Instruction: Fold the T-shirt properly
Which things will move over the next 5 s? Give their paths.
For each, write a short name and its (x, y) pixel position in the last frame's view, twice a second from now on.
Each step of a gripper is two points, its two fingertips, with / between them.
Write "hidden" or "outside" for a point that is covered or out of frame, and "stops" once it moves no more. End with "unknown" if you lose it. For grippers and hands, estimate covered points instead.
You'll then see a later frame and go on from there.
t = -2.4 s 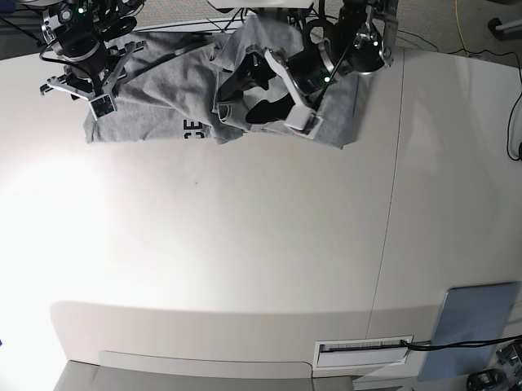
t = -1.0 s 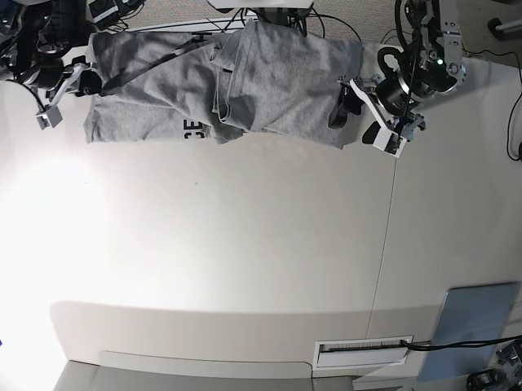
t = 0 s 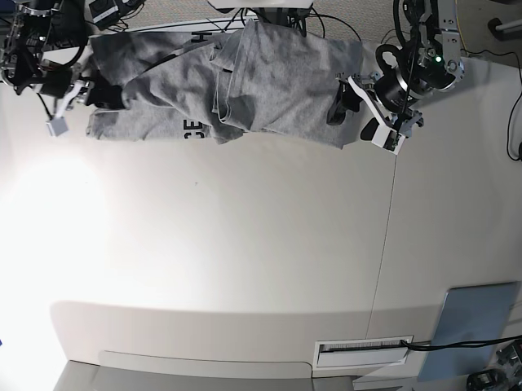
gray T-shirt with black lettering: (227, 86) (229, 85) (184, 98) (204, 96) (214, 94) (225, 92) (227, 92) (227, 92) (234, 92) (272, 93) (310, 94)
robot's left gripper: (361, 139)/(331, 125) (361, 139)/(331, 125) (361, 136)/(331, 123) (308, 104)/(282, 88) (281, 94)/(256, 75) (293, 100)/(267, 82) (346, 130)/(319, 115) (242, 85)/(221, 51) (232, 85)/(219, 67) (350, 135)/(348, 134) (418, 118)/(416, 117)
robot's right gripper: (131, 93)/(119, 93) (139, 84)/(137, 85) (75, 131)/(73, 131) (160, 103)/(157, 105) (257, 82)/(254, 84) (293, 71)/(279, 85) (193, 137)/(174, 144) (108, 135)/(90, 136) stops

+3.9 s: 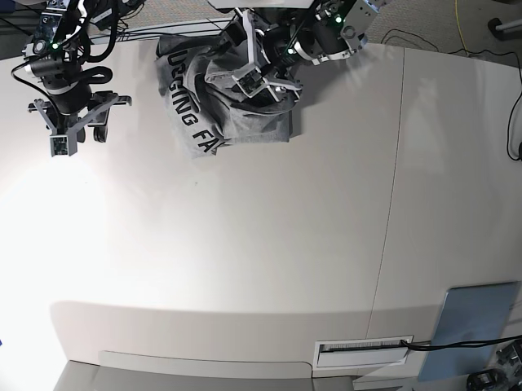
gray T-shirt with black lettering: (227, 92) (265, 93) (302, 94) (340, 95) (342, 95) (321, 112) (304, 124) (299, 125) (295, 128) (297, 133) (297, 133)
robot's left gripper: (231, 86)/(209, 57) (324, 135)/(323, 134) (411, 113)/(409, 112) (439, 128)/(409, 114) (424, 108)/(398, 94) (376, 125)/(375, 124) (319, 183)/(318, 182) (372, 140)/(371, 140) (342, 151)/(341, 151) (388, 169)/(387, 169) (423, 54)/(422, 54)
robot's right gripper: (109, 129)/(91, 130) (109, 129)/(91, 130) (109, 131)/(91, 132) (109, 131)/(91, 132) (109, 131)/(91, 132) (124, 130)/(106, 133) (157, 125)/(139, 131) (191, 133)/(185, 136) (222, 110)/(222, 111) (191, 120)/(190, 120) (119, 26)/(119, 26)

